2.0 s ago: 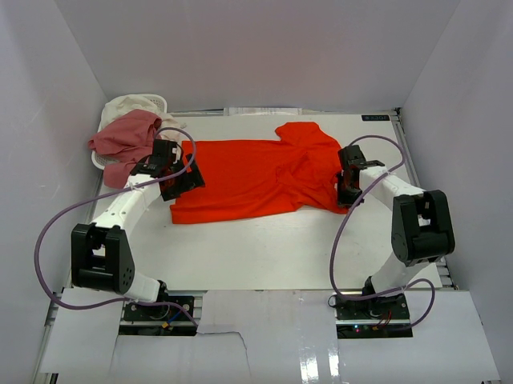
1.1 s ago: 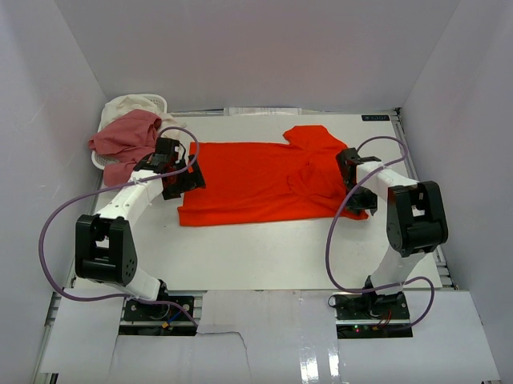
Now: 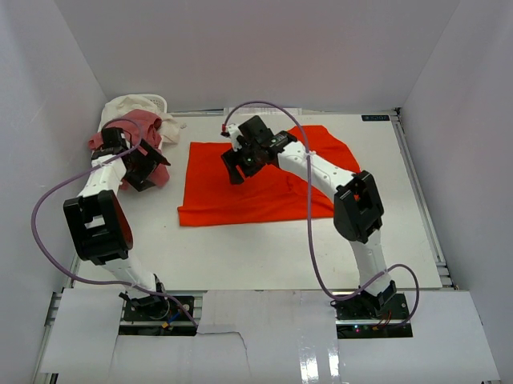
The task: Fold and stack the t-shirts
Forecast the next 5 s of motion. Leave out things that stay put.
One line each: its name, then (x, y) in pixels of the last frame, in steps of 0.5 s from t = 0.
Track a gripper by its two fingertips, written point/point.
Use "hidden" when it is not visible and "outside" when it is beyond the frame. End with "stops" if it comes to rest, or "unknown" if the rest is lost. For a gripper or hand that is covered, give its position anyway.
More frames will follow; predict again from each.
robot's left gripper: (154, 183)/(168, 164) (145, 181)/(157, 160) (145, 181)/(157, 160) (146, 182)/(158, 161) (146, 182)/(158, 161) (147, 183)/(159, 163) (146, 182)/(158, 162) (146, 181)/(158, 161) (147, 181)/(159, 161) (158, 180)/(173, 162) (179, 183)/(197, 169)
robot's right gripper: (231, 183)/(245, 172) (207, 203)/(212, 189) (209, 208)/(212, 199) (211, 209)/(213, 206) (213, 206)/(213, 206) (214, 204)/(214, 204) (215, 201)/(215, 201) (214, 194)/(214, 194) (209, 197)/(214, 187) (214, 196)/(219, 189) (298, 170)/(309, 168)

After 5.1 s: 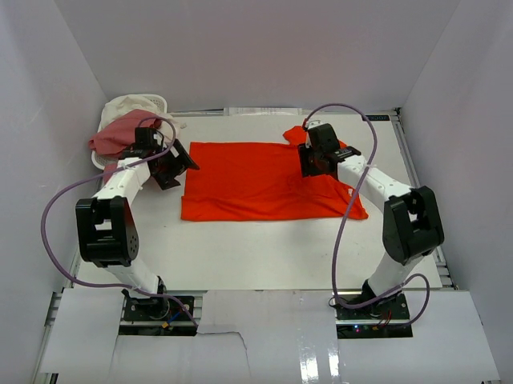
robot's left gripper: (181, 183)/(199, 168) (197, 194)/(212, 177) (199, 193)/(214, 176) (197, 193)/(213, 176) (197, 193)/(212, 176) (197, 193)/(213, 177) (200, 194)/(217, 178) (202, 192)/(217, 175) (201, 191)/(217, 175) (198, 192)/(213, 175) (190, 193)/(204, 176)
robot's right gripper: (303, 171)/(313, 169) (298, 161)/(307, 159) (316, 160)/(324, 160) (312, 164)/(318, 164) (314, 166)/(314, 166) (320, 162)/(320, 162) (323, 158)/(323, 158) (328, 152)/(328, 152) (323, 155)/(326, 155) (339, 169)/(343, 169) (339, 193)/(346, 193)

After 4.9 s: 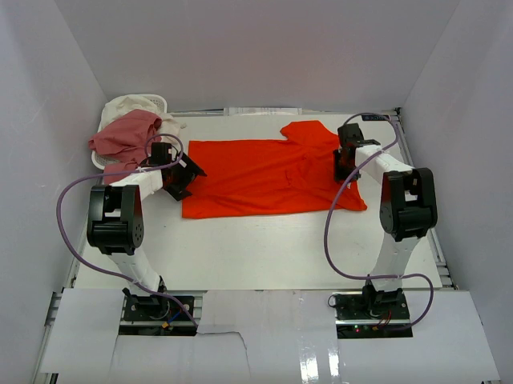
red t-shirt: (273, 173) (271, 175) (276, 182) (280, 188) (285, 195) stops
robot's left gripper: (190, 193)/(204, 176) (189, 200)/(204, 183) (170, 221)/(188, 203) (168, 205)/(186, 188) (179, 165)/(196, 150) (199, 163)/(215, 149) (200, 160)/(216, 147) (199, 161)/(215, 149) (199, 165)/(215, 152) stops
robot's right gripper: (339, 181)/(346, 182) (340, 203)/(347, 203) (350, 219)/(357, 220) (357, 208)/(365, 210) (331, 155)/(351, 157) (311, 137)/(327, 139) (321, 138)/(324, 139) (320, 140)/(330, 143) (338, 143)/(349, 146) (337, 139)/(347, 142) (337, 143)/(346, 147)

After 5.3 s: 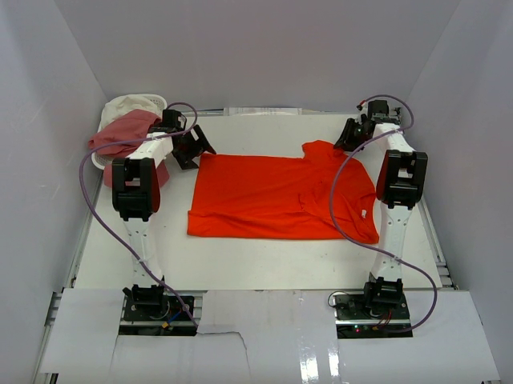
robot's right gripper: (335, 147)/(340, 149) (328, 144)/(332, 146) (324, 147)/(324, 147) (319, 177)/(325, 179) (322, 163)/(328, 165) (322, 161)/(328, 163) (321, 161)/(328, 164) (322, 164)/(324, 164) (320, 161)/(320, 161) (335, 136)/(335, 136) (338, 132)/(338, 132)

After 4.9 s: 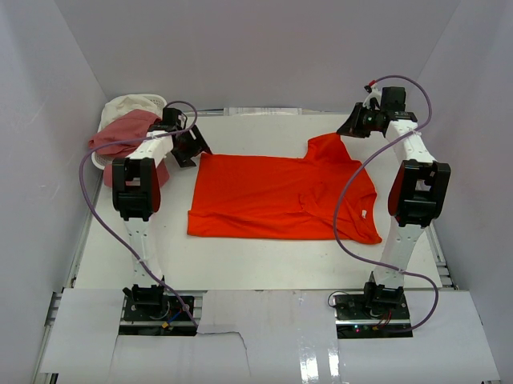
robot's left gripper: (196, 164)/(211, 153) (197, 160)/(207, 153) (199, 155)/(208, 149) (203, 154)/(203, 154) (203, 154)/(203, 154) (203, 148)/(203, 148) (201, 147)/(201, 147) (200, 159)/(200, 159) (199, 157)/(199, 157) (193, 159)/(193, 159) (192, 161)/(192, 161)
robot's right gripper: (338, 132)/(338, 132) (338, 132)/(338, 132) (338, 131)/(338, 131) (338, 131)/(338, 131) (345, 123)/(345, 123) (345, 128)/(345, 128) (345, 134)/(345, 134) (346, 140)/(346, 140) (347, 143)/(347, 143) (348, 154)/(348, 154) (349, 160)/(349, 160)

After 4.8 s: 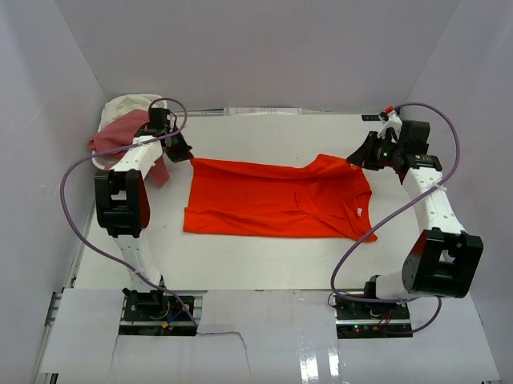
robot's left gripper: (192, 156)/(192, 156) (192, 166)/(192, 166) (191, 174)/(191, 174) (190, 193)/(193, 190) (178, 200)/(196, 188) (181, 173)/(199, 161) (184, 179)/(202, 168) (185, 179)/(202, 168) (185, 180)/(202, 168) (187, 180)/(204, 169) (198, 178)/(216, 169)
robot's right gripper: (348, 159)/(348, 159) (350, 165)/(350, 165) (348, 201)/(348, 201) (345, 223)/(352, 226) (340, 206)/(349, 209) (320, 190)/(329, 190) (323, 190)/(326, 190) (318, 195)/(318, 195) (306, 213)/(307, 213) (302, 196)/(318, 198) (317, 201)/(329, 208)

